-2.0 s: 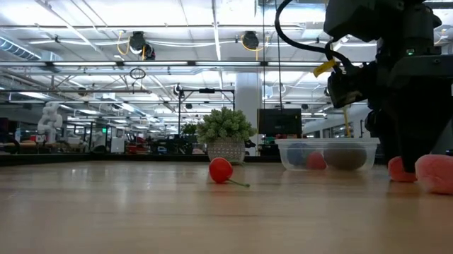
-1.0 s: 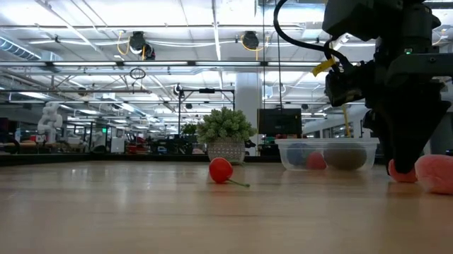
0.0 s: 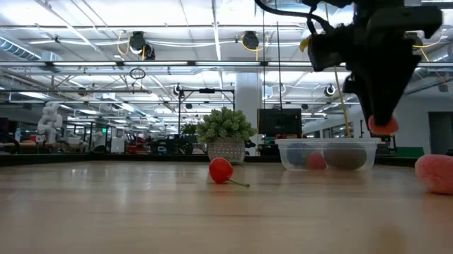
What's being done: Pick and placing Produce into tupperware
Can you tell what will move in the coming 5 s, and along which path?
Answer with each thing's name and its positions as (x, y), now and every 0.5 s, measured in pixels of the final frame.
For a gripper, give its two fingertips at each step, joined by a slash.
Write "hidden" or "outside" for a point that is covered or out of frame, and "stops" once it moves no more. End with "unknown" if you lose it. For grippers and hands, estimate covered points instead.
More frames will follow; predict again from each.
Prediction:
small pink-red strawberry: (383, 125) (320, 109) (325, 133) (324, 151) hidden hidden hidden hidden hidden hidden hidden
robot's left gripper: outside outside outside outside outside outside (182, 42)/(174, 28) (180, 53)/(172, 41) stops
robot's right gripper: (375, 146)/(370, 149) (311, 120)/(309, 119) (321, 144)/(320, 143) (321, 150)/(321, 148) (308, 148)/(309, 146) (272, 126)/(271, 132) (311, 113)/(300, 127) (409, 123)/(386, 139) outside/(430, 187) (441, 206)/(411, 206) (448, 207)/(419, 207)

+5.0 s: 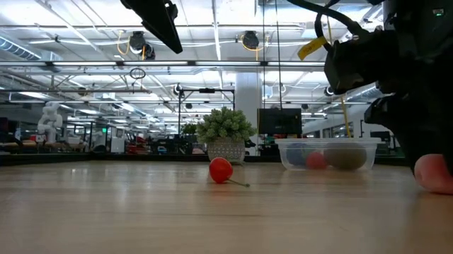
pink peach: (437, 174) (436, 174) (432, 173) (399, 123) (368, 112) (340, 126) (325, 141) (321, 146) (319, 153) stops
robot's left gripper: (180, 53)/(173, 42) (180, 53)/(172, 42) (180, 53)/(172, 42) (180, 53)/(172, 42) (181, 53)/(172, 42) (181, 53)/(172, 42) (181, 53)/(172, 42) (181, 53)/(172, 42) (183, 51)/(175, 39) (199, 88)/(194, 83) (211, 132)/(213, 132)
robot's right gripper: (448, 208)/(419, 207) (445, 207)/(418, 206) (444, 222)/(430, 220) (410, 165)/(400, 171) (340, 120)/(339, 124) (320, 134)/(322, 136) (318, 153)/(319, 154) (318, 153)/(319, 155) (309, 151)/(309, 153) (307, 148)/(305, 151) (272, 110)/(271, 116)

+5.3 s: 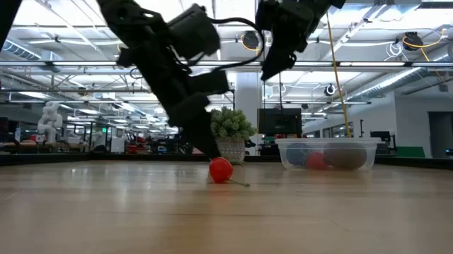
small orange fruit: hidden hidden hidden hidden (233, 143) (257, 115) (289, 98) (302, 106) (301, 125) (301, 136) (302, 137)
robot's left gripper: (216, 157)/(219, 161) (224, 169)/(228, 176) (213, 174)/(217, 182) (215, 178)/(216, 181) (225, 167)/(226, 170) (256, 119)/(259, 122) (295, 77)/(301, 76) (307, 109)/(314, 108) (304, 129)/(311, 129) (304, 138)/(311, 138) (306, 134)/(313, 134)
robot's right gripper: (262, 86)/(262, 93) (265, 43)/(264, 54) (270, 20)/(267, 34) (270, 19)/(267, 33) (270, 19)/(267, 33) outside outside outside outside stops

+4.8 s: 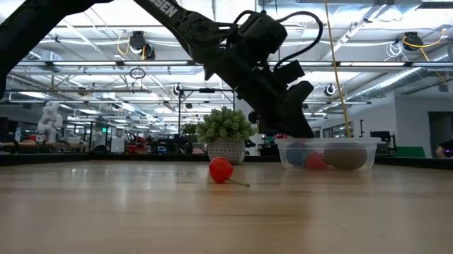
small orange fruit: (302, 138) (302, 135) (304, 135) (303, 141) (304, 147) (306, 151) (308, 156) stops
robot's left gripper: (304, 137)/(312, 137) (306, 135)/(313, 134) (308, 135)/(315, 134) (305, 137)/(311, 137) (301, 136)/(315, 134) (306, 106)/(323, 101) (238, 81)/(247, 84) (171, 51)/(176, 54) (128, 40)/(135, 40) stops
robot's right gripper: outside outside outside/(281, 1) outside outside outside outside outside outside outside (211, 26)/(205, 54)

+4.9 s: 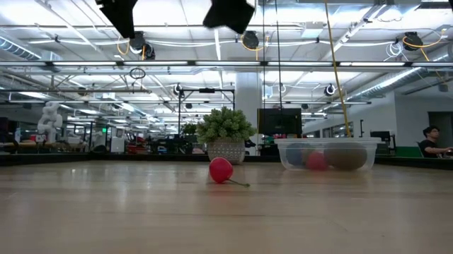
robot's right gripper: (213, 13)/(207, 43) (195, 76)/(193, 96) (212, 133)/(212, 143) (215, 137)/(217, 146) (200, 130)/(206, 144) (207, 173)/(212, 184) (225, 179)/(228, 189) (218, 176)/(221, 187) (210, 171)/(214, 184) (210, 187)/(215, 197) (211, 189)/(216, 198)

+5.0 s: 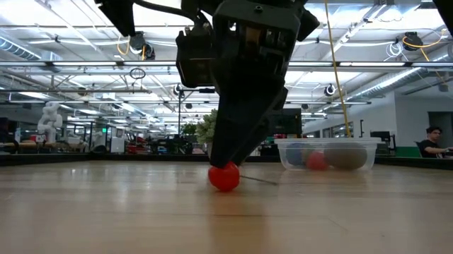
red cherry with stem: (224, 176) (226, 175) (229, 175) (228, 174) (230, 173) (229, 157) (240, 119) (277, 94) (320, 84) (341, 135) hidden
robot's right gripper: (211, 189)/(216, 198) (221, 207)/(226, 214) (223, 212)/(228, 217) (225, 214)/(229, 218) (227, 215)/(229, 218) (225, 208)/(226, 211) (223, 142)/(224, 148) (269, 104)/(270, 106) (315, 100)/(317, 101) (347, 153)/(348, 151) (334, 163)/(336, 161)

